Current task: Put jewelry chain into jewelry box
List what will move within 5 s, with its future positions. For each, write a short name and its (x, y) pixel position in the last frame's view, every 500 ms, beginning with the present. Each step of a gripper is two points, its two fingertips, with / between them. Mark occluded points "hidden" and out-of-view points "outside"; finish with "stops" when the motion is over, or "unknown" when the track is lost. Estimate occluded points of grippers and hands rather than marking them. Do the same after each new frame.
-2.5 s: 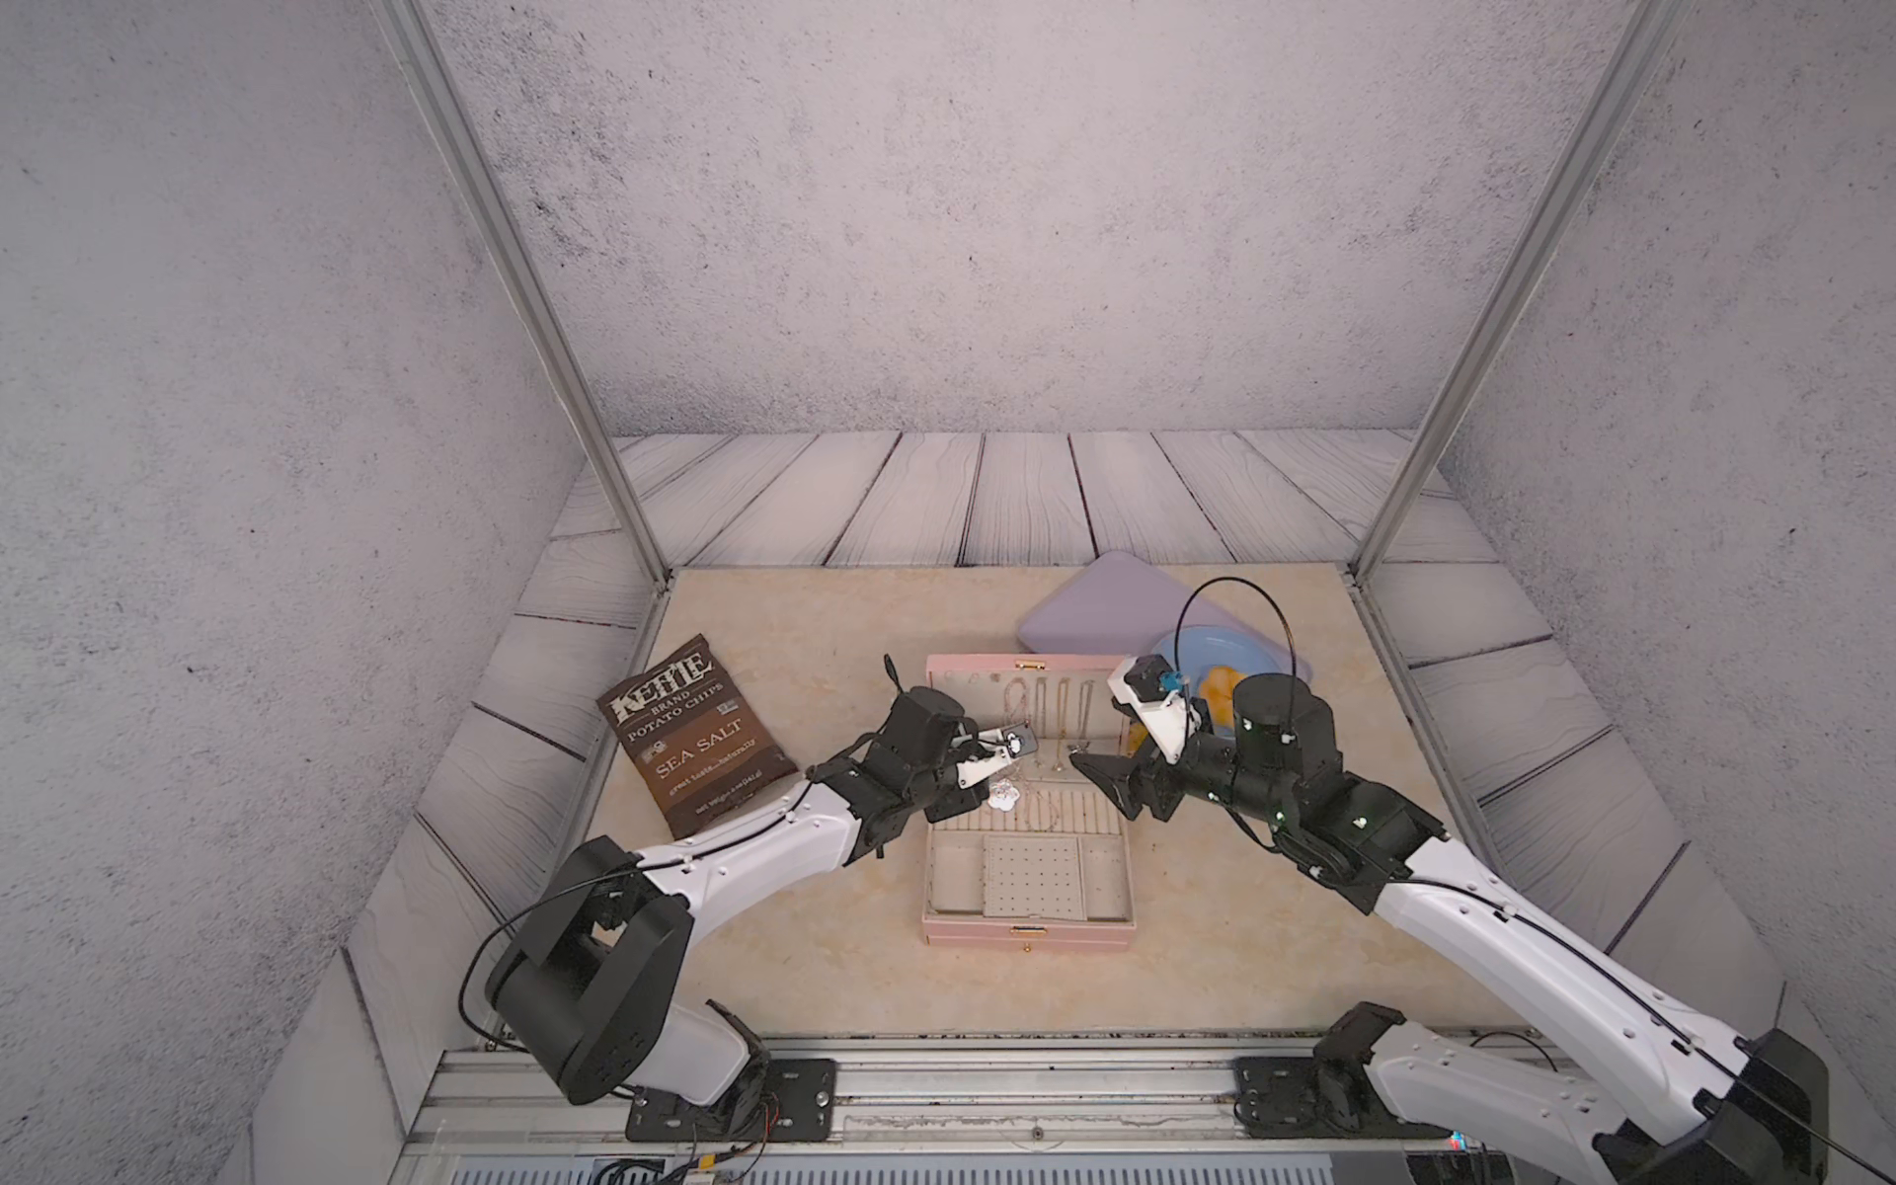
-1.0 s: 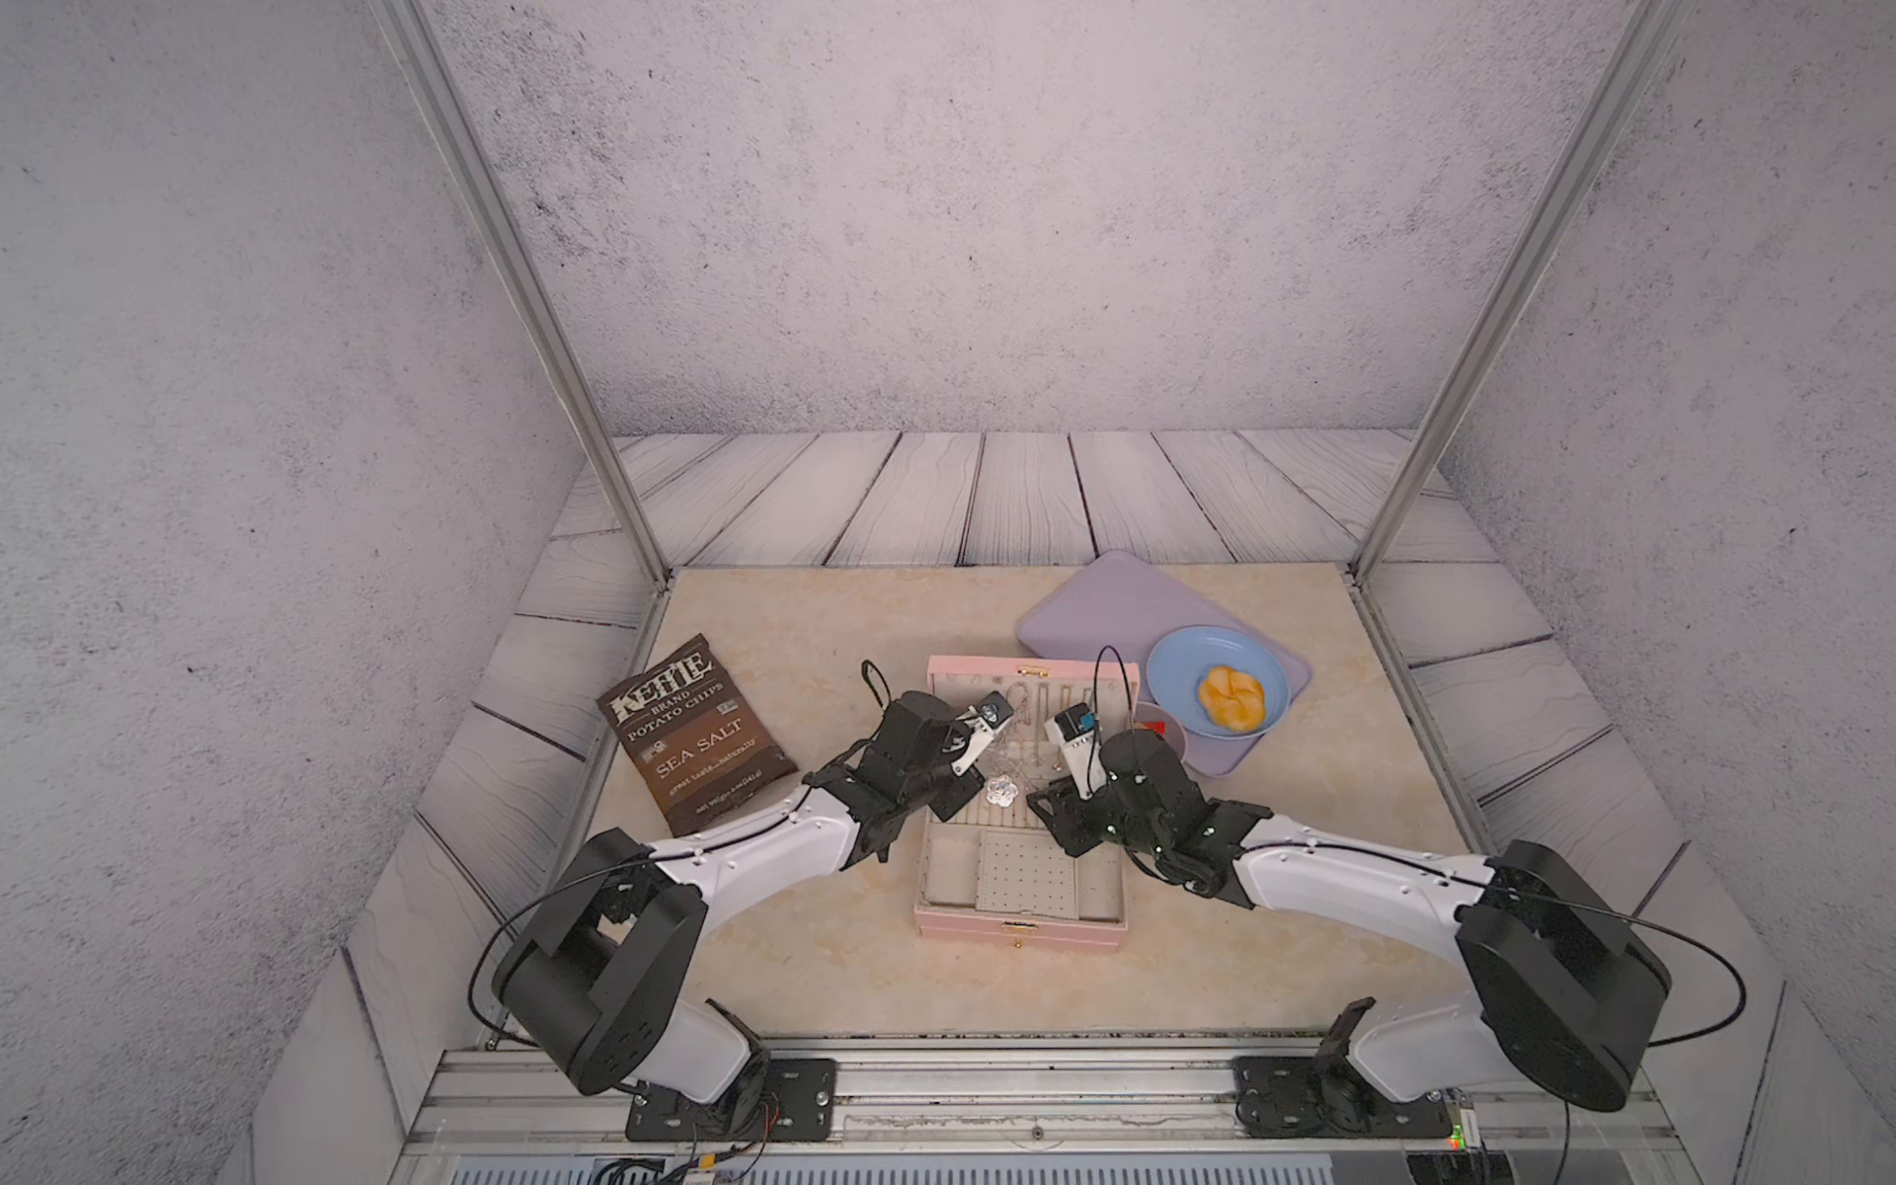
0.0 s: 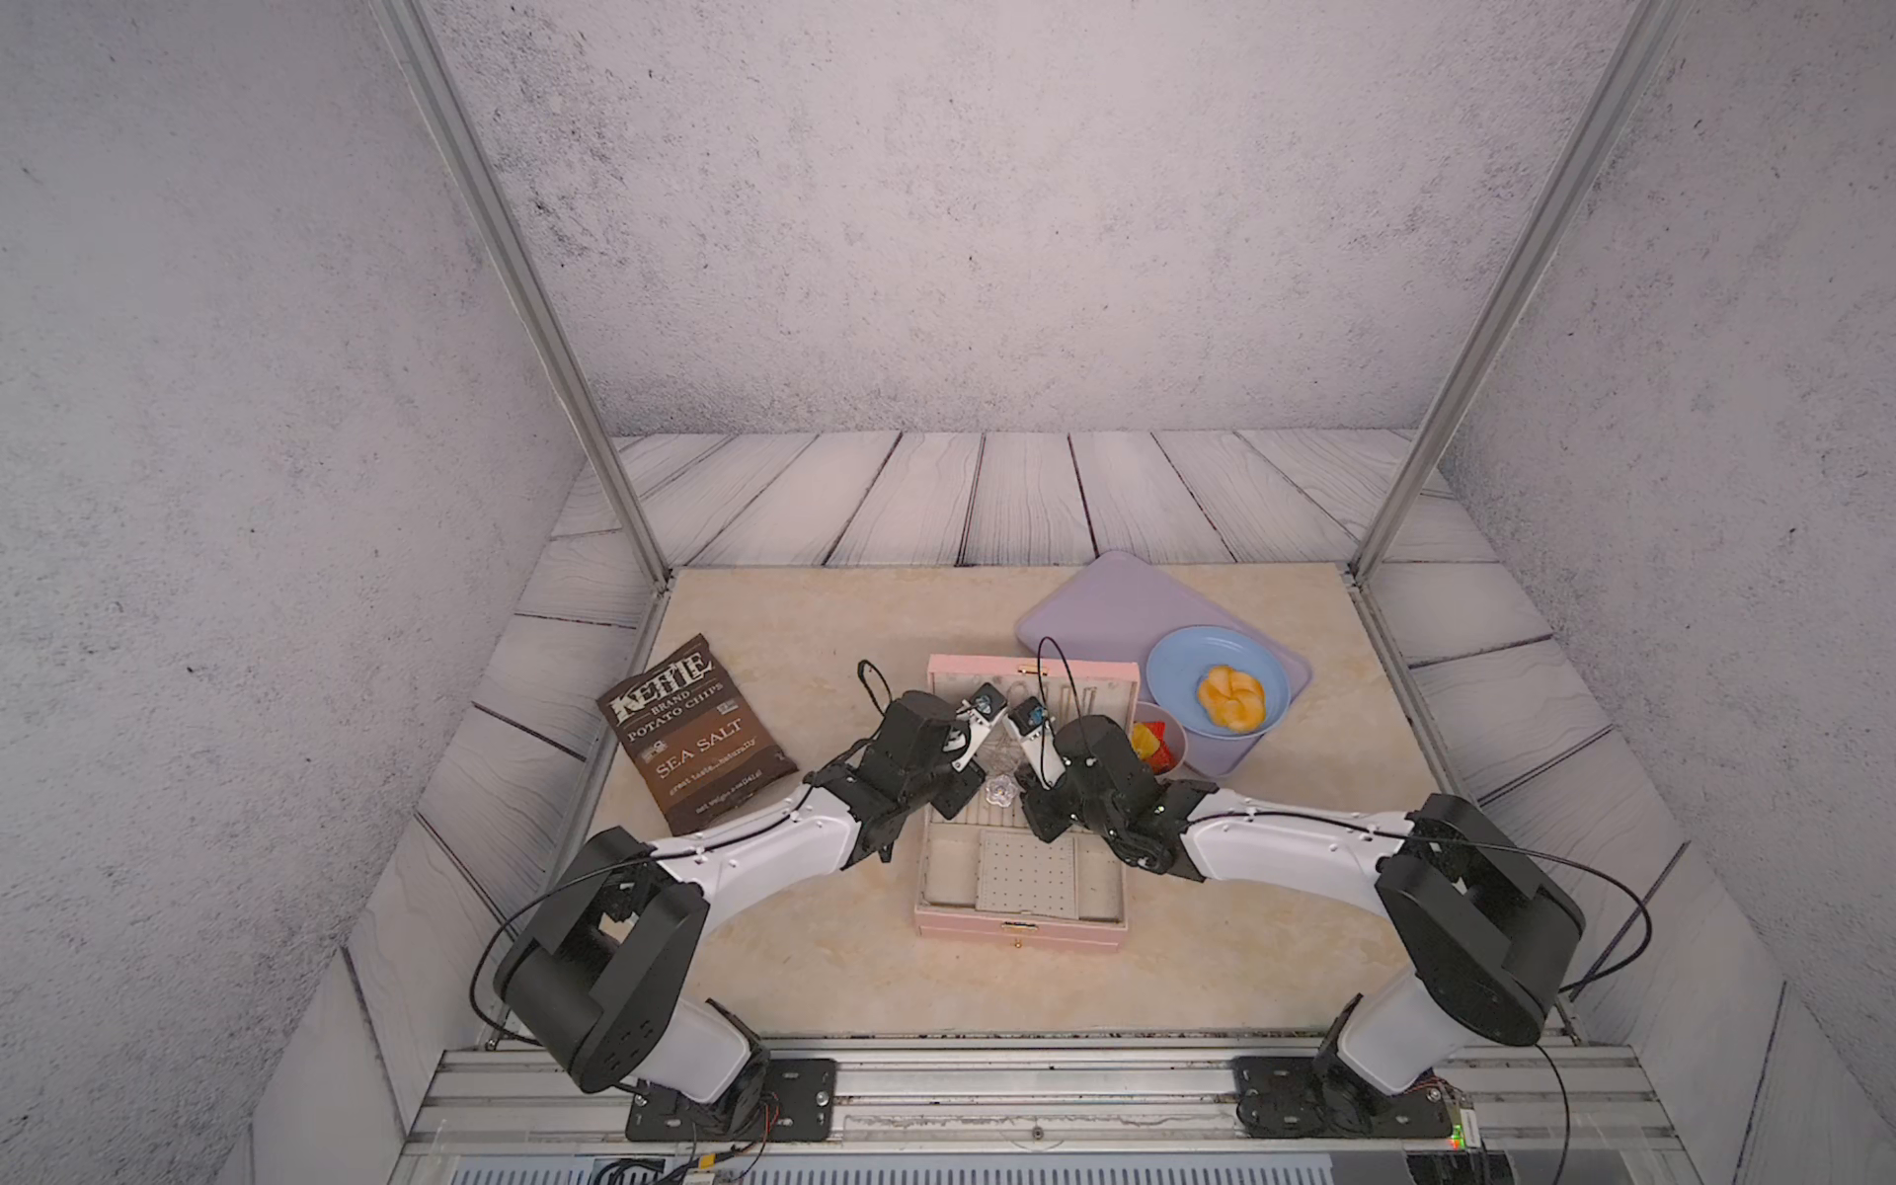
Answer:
robot's right gripper: (1021, 776)/(1022, 774) (1068, 778)/(1069, 778) (1038, 725)/(1039, 724) (1017, 704)/(1018, 704) (1020, 701)/(1021, 700) (1029, 700)/(1030, 699) (1014, 716)/(1015, 715) (1007, 736)/(1009, 734) (1031, 738)/(1048, 723) (1024, 777)/(1045, 762) (1022, 748)/(1035, 744)

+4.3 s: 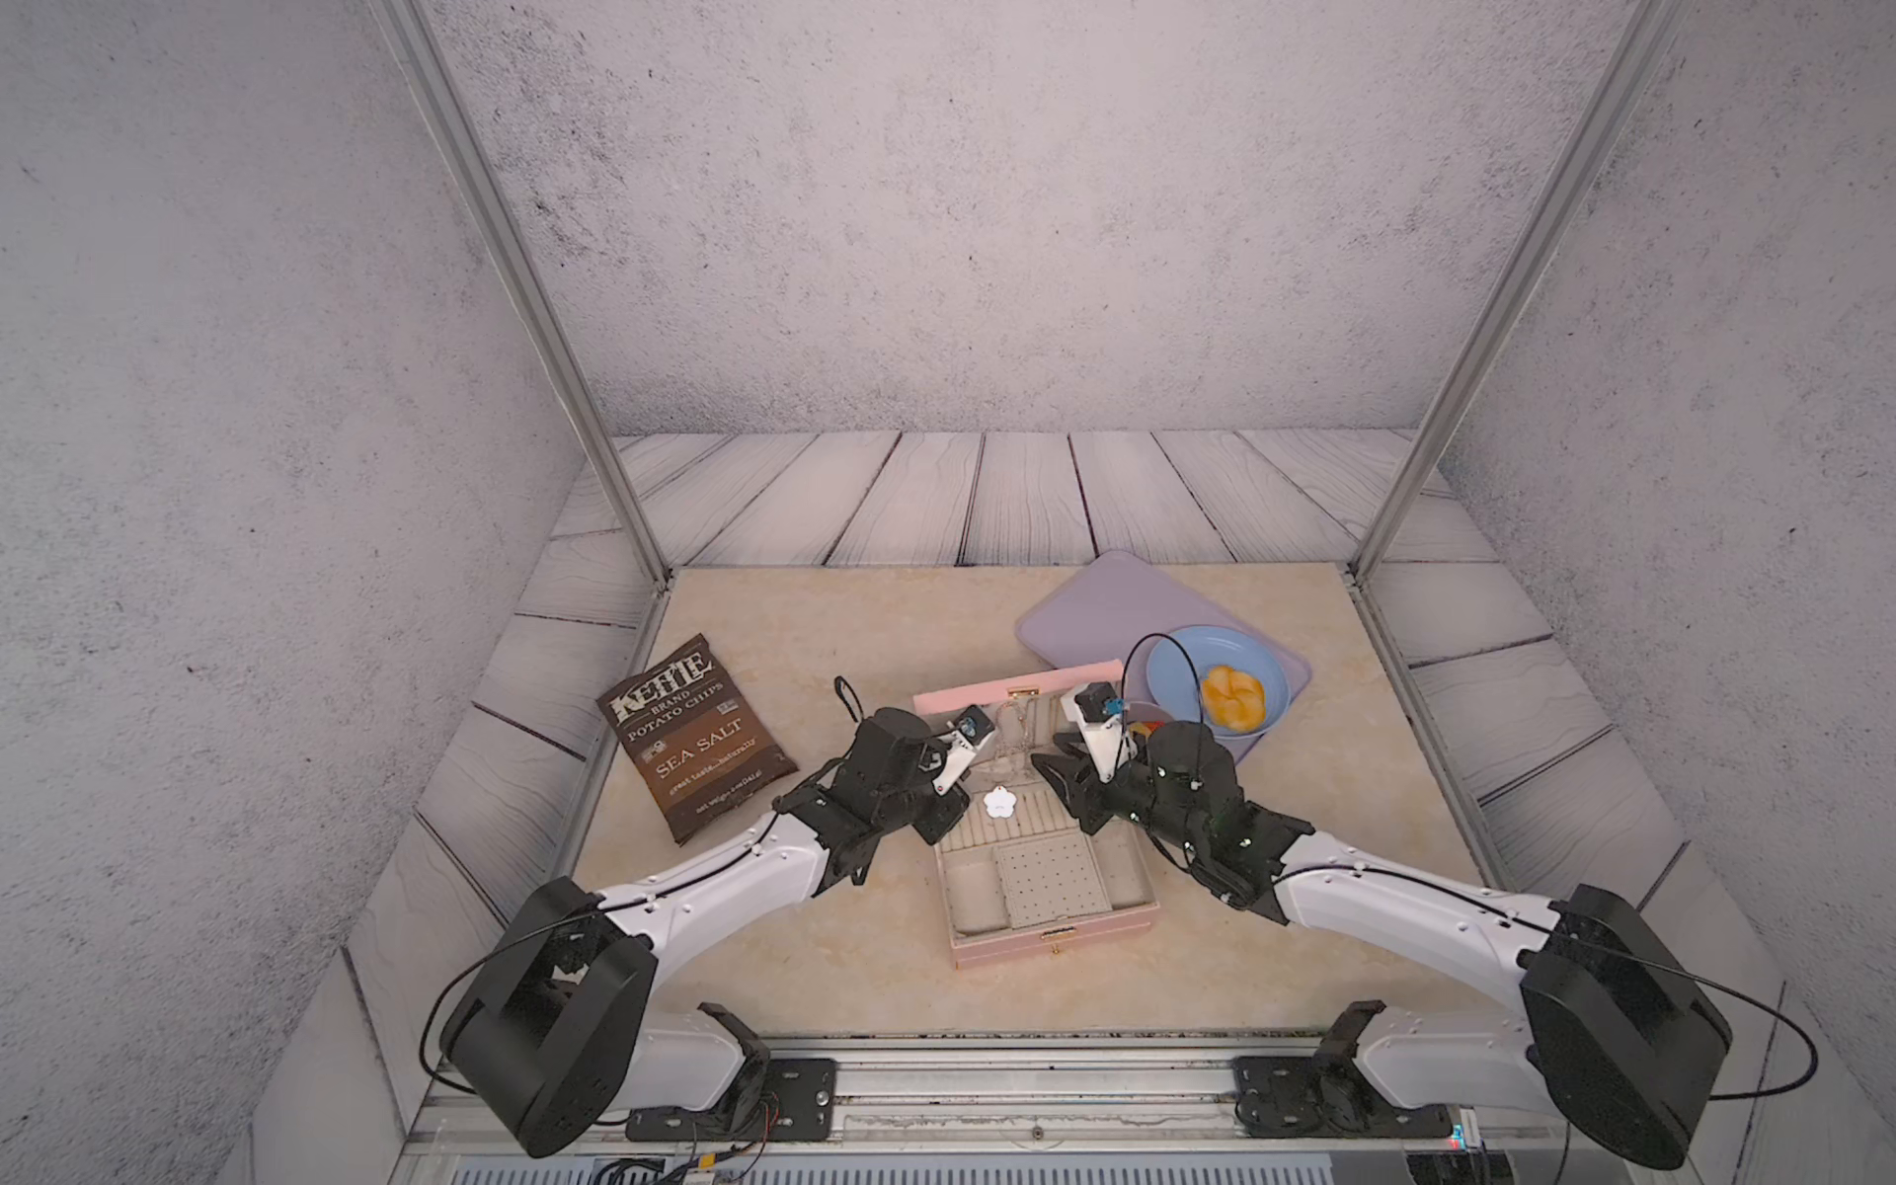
robot's right gripper: (1032, 759)/(1054, 741) (1023, 761)/(1038, 754) (1021, 740)/(1031, 737) (1031, 743)/(1051, 737) (1019, 742)/(1033, 731) (998, 721)/(1015, 703) (1000, 715)/(1015, 698) (1009, 714)/(1021, 702) stops

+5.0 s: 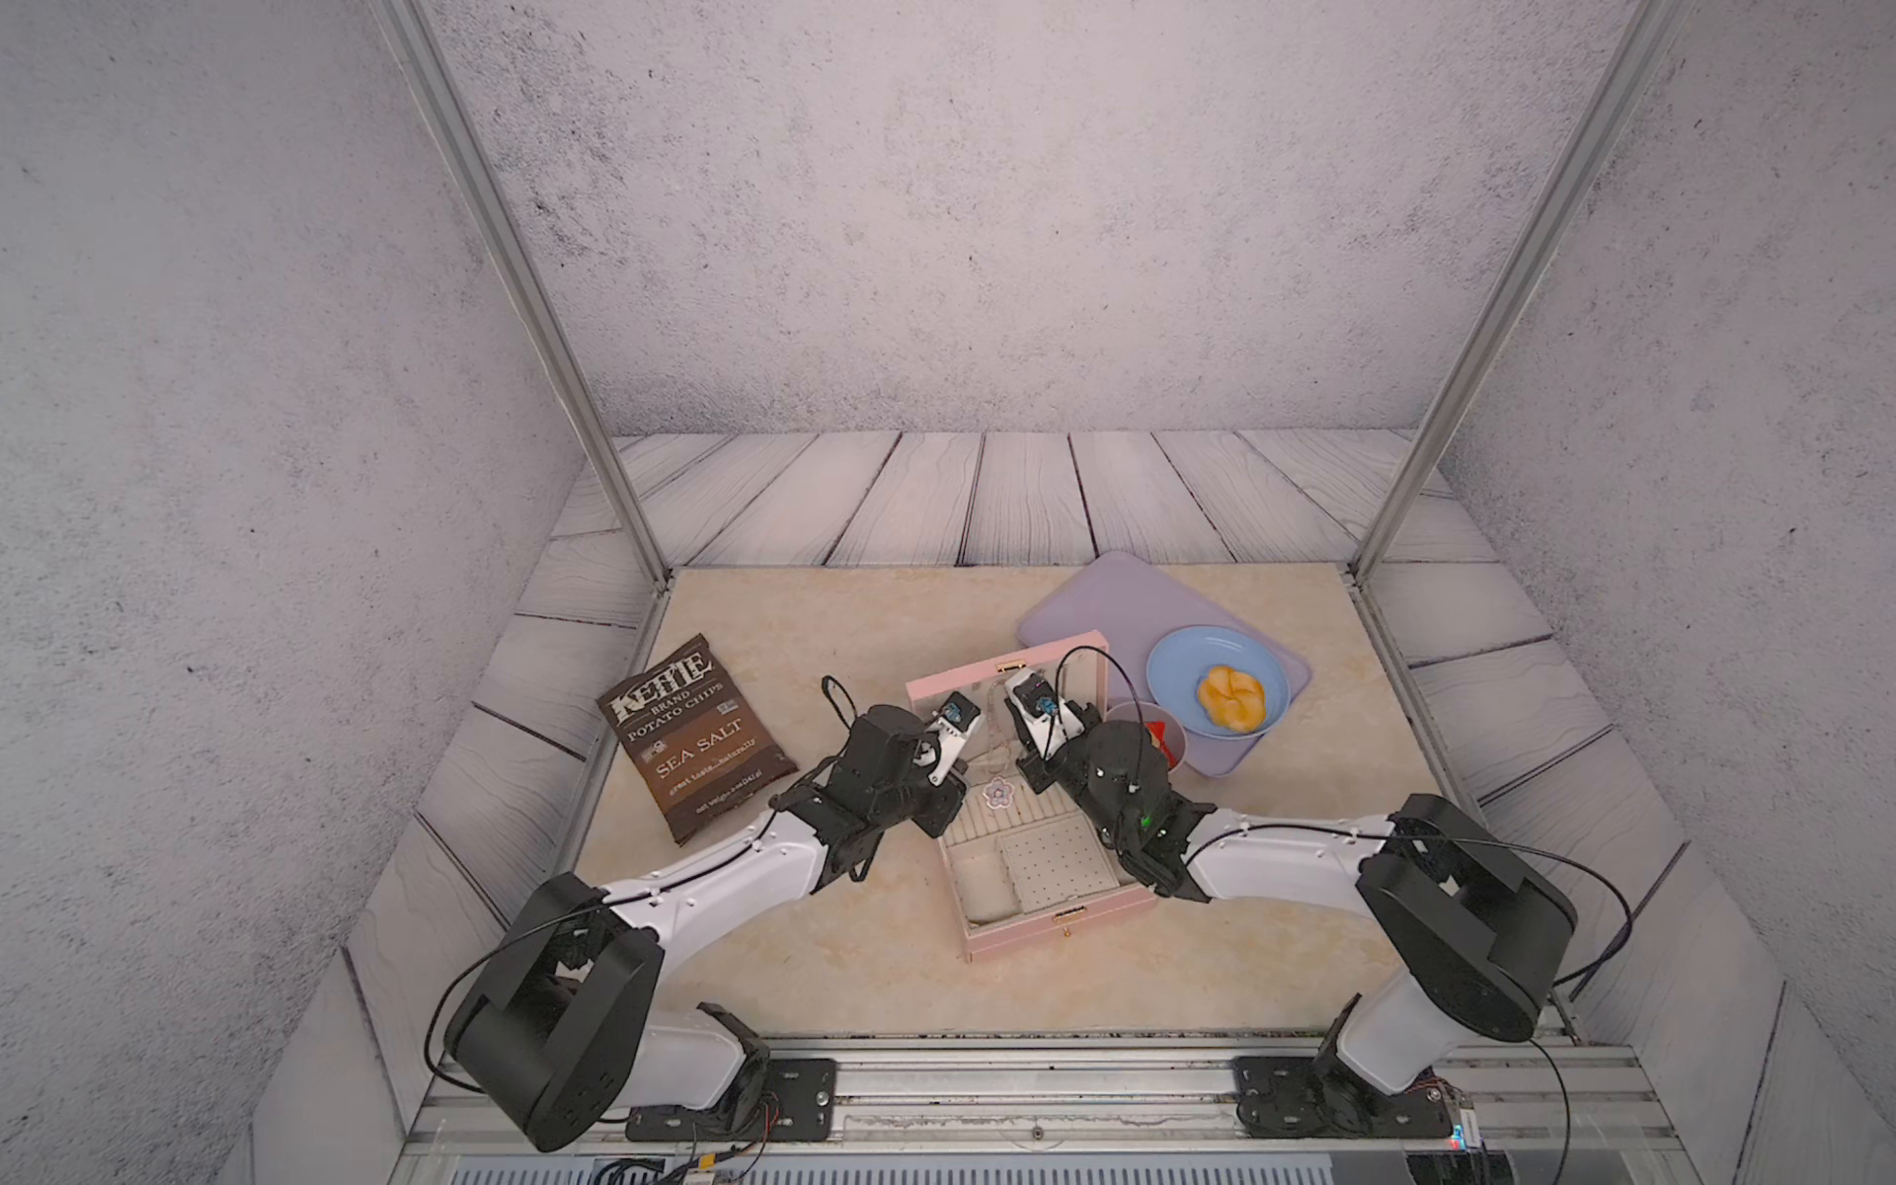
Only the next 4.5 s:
silver chain with pendant: (995, 764) (995, 762) (992, 751) (991, 736) stops
robot's left gripper: (964, 768)/(966, 769) (979, 766)/(980, 767) (974, 760)/(975, 762) (966, 755)/(967, 756) (964, 755)/(966, 756) (964, 755)/(966, 756) (951, 725)/(985, 754) (701, 686)/(776, 675) (699, 765)/(777, 752) (725, 720)/(797, 717)
robot's right gripper: (1010, 700)/(1022, 691) (996, 703)/(1012, 692) (1006, 694)/(1007, 694) (1008, 704)/(1009, 704) (1013, 715)/(1014, 715) (1014, 719)/(1015, 719) (1047, 727)/(1097, 691) (1309, 684)/(1396, 704) (1273, 743)/(1347, 761) (1224, 715)/(1295, 716)

